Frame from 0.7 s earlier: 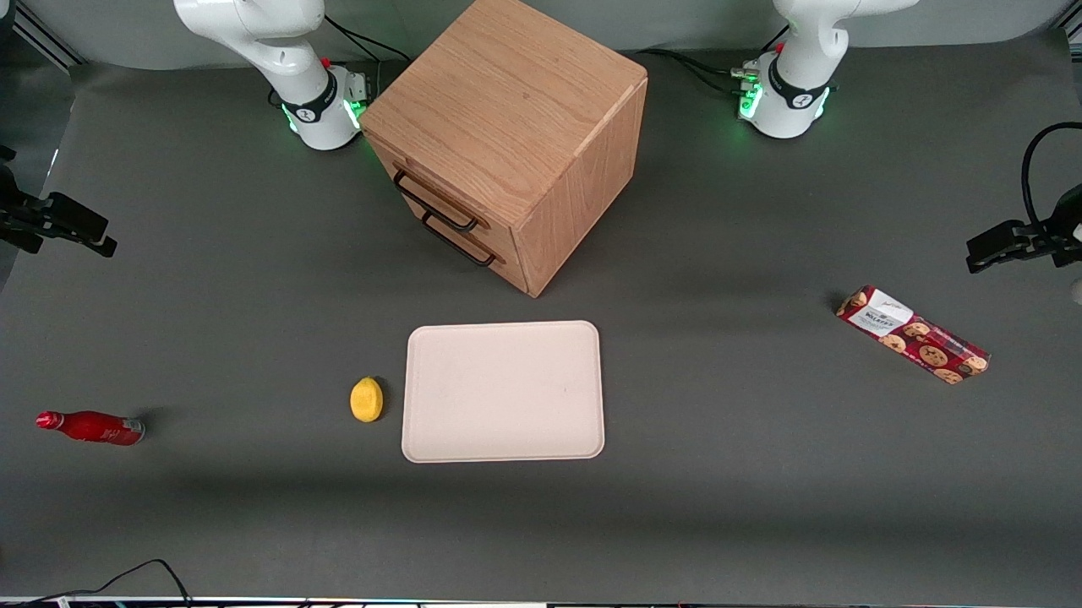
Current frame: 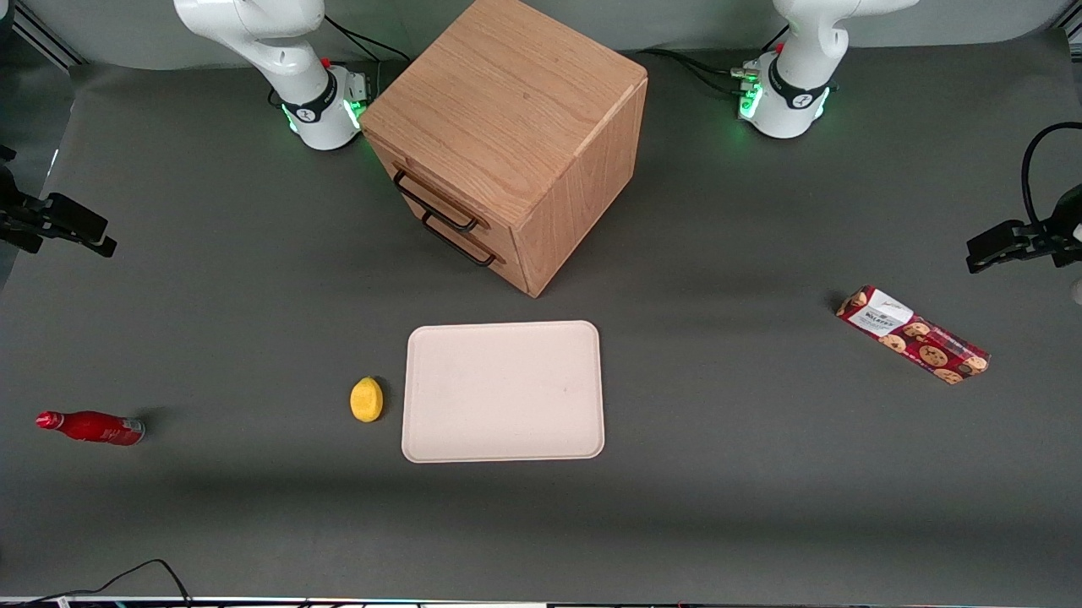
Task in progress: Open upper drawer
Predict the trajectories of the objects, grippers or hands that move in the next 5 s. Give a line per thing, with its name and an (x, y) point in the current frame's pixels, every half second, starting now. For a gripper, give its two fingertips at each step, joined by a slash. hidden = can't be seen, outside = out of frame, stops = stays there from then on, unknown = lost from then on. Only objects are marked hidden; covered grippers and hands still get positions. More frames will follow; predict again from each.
gripper: (42, 247)/(111, 251) (67, 244)/(135, 242) (119, 237)/(183, 210) (222, 238)/(269, 195) (331, 250)/(368, 206) (384, 247)/(418, 204) (405, 242)/(438, 201) (405, 244)/(437, 204) (407, 247)/(439, 208) (408, 249)/(440, 211) (403, 258)/(435, 220)

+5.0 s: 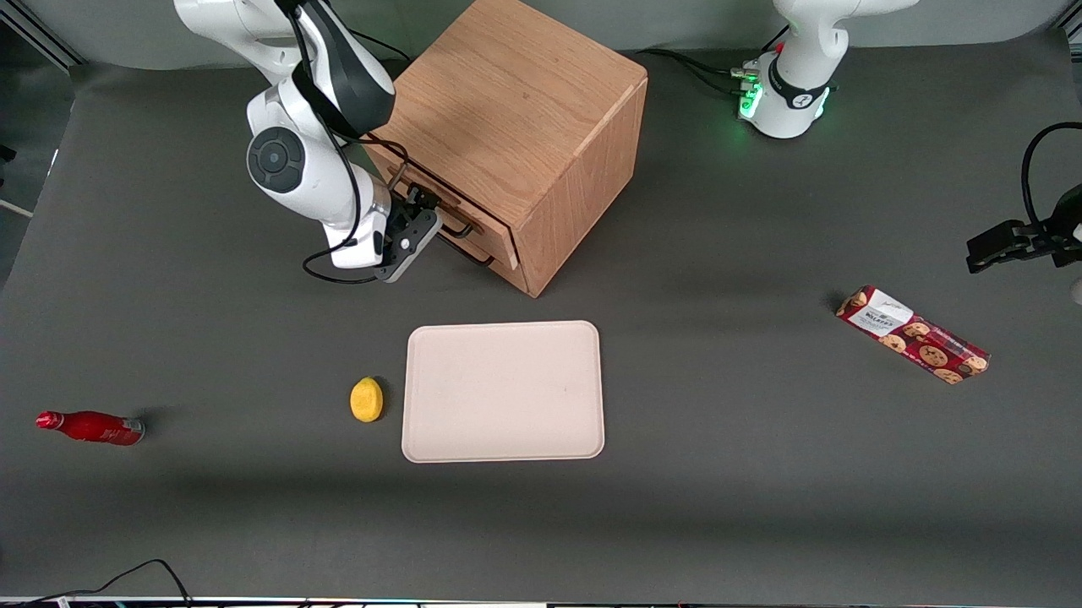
wooden upper drawer with black handle: (485, 145) (458, 177) (439, 201) (423, 219) (409, 236) (403, 243) stops
gripper: (401, 259)/(434, 221) (367, 289)/(403, 253) (344, 310)/(384, 275) (320, 333)/(362, 300) (302, 346)/(345, 314) (289, 355)/(333, 324) (284, 359)/(329, 327) (272, 354)/(319, 321) (250, 345)/(300, 311) (156, 304)/(219, 290) (89, 248)/(153, 247)

